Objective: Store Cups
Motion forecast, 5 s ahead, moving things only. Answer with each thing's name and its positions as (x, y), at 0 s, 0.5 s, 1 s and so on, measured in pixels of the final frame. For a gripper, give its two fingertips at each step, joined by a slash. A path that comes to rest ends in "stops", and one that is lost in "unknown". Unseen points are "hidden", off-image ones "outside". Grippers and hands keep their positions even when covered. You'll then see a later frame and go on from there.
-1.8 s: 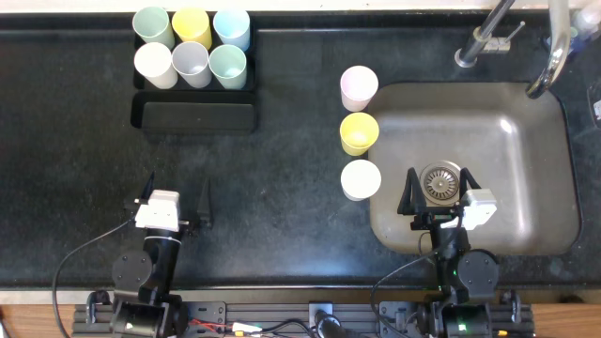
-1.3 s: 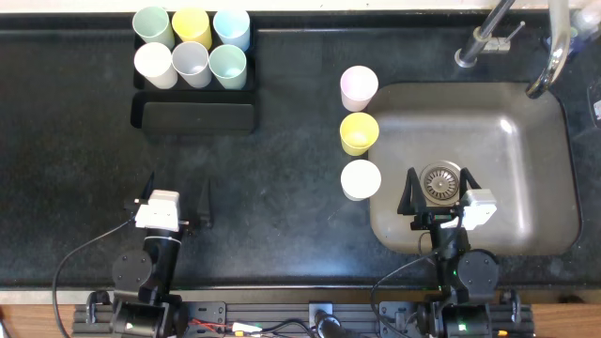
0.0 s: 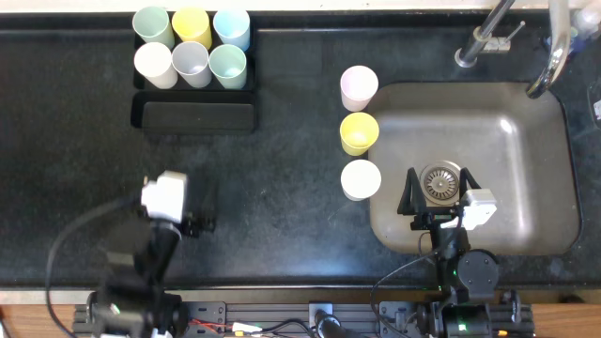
pink cup: (359, 88) (359, 88) (359, 88) (359, 88) (359, 88) (359, 88) (324, 73) (202, 42) (136, 99) (142, 95) (146, 99)
robot's left gripper: (163, 173)/(212, 182) (265, 24)/(316, 44) (306, 81)/(353, 76) (317, 89)/(361, 80) (316, 95)/(359, 85) (325, 95)/(347, 89) (330, 88)/(330, 88) (142, 58)/(143, 57) (120, 115)/(120, 115) (132, 116)/(133, 116) (133, 115)/(134, 115)

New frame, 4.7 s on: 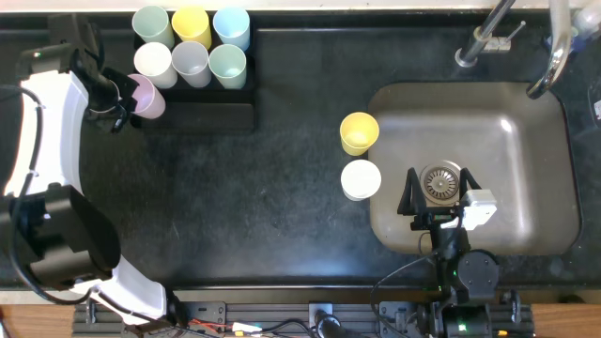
yellow cup: (359, 133) (359, 133) (359, 133) (359, 133) (359, 133) (356, 133) (351, 132) (317, 123) (241, 103) (182, 89) (188, 98)
robot's left gripper: (130, 114)/(130, 113) (136, 118)/(137, 118) (128, 137)/(148, 99) (174, 91)/(210, 58) (320, 129)/(369, 122) (309, 141)/(352, 127) (326, 143)/(341, 137) (311, 128)/(312, 128) (163, 107)/(164, 106) (170, 105)/(170, 105) (178, 112)/(178, 112)

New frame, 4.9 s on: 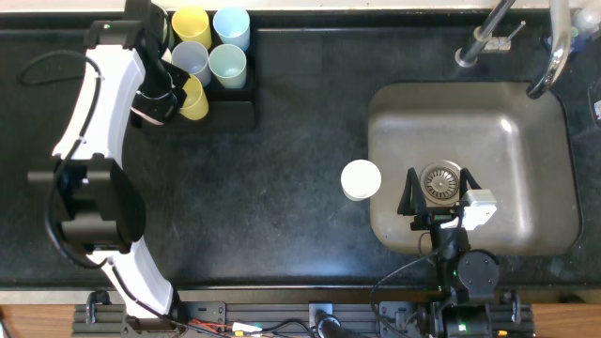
robot's left gripper: (176, 111)/(177, 110) (174, 120)/(184, 103) (177, 126)/(202, 90) (193, 109)/(244, 89) (122, 147)/(176, 142) (139, 176)/(189, 175) (154, 173)/(203, 177) stops

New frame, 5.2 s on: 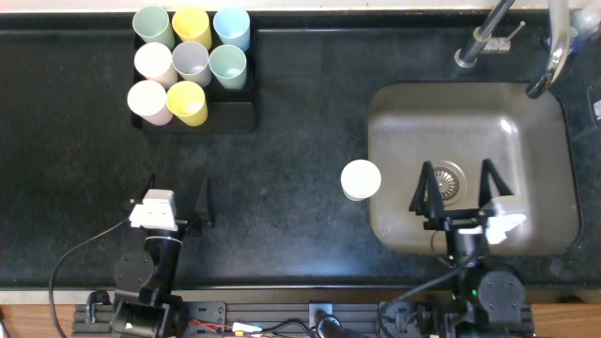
robot's right gripper: (427, 163)/(481, 160) (421, 116)/(475, 118) (419, 83)/(472, 86) (412, 91)/(465, 91) (404, 95)/(455, 93) (370, 156)/(417, 140) (373, 186)/(416, 166) (366, 171)/(408, 152) (365, 178)/(405, 159) (376, 170)/(393, 162) (380, 167)/(380, 167)

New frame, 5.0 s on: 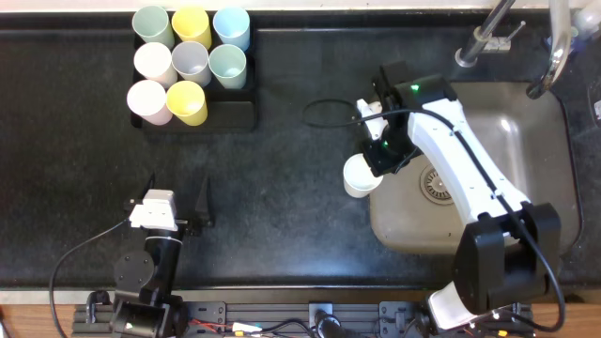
white cup: (362, 176) (276, 106) (220, 89) (232, 92) (231, 100) (232, 104) (235, 105) (238, 112) (235, 110) stops
robot's right gripper: (380, 167)/(380, 167) (276, 97)/(276, 97) (240, 79)/(240, 79) (251, 83)/(251, 83) (250, 93)/(250, 93) (251, 96)/(251, 96) (253, 97)/(253, 97) (256, 103)/(256, 103) (240, 109)/(269, 92) (237, 83)/(277, 61) (364, 20)/(424, 13)

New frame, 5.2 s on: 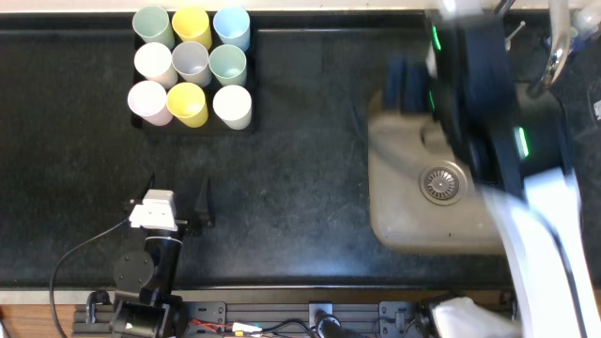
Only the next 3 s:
robot's right gripper: (395, 74)/(458, 73) (415, 201)/(469, 203) (450, 173)/(499, 188) (442, 164)/(488, 176) (442, 163)/(488, 175) (430, 165)/(478, 172) (413, 171)/(464, 167)

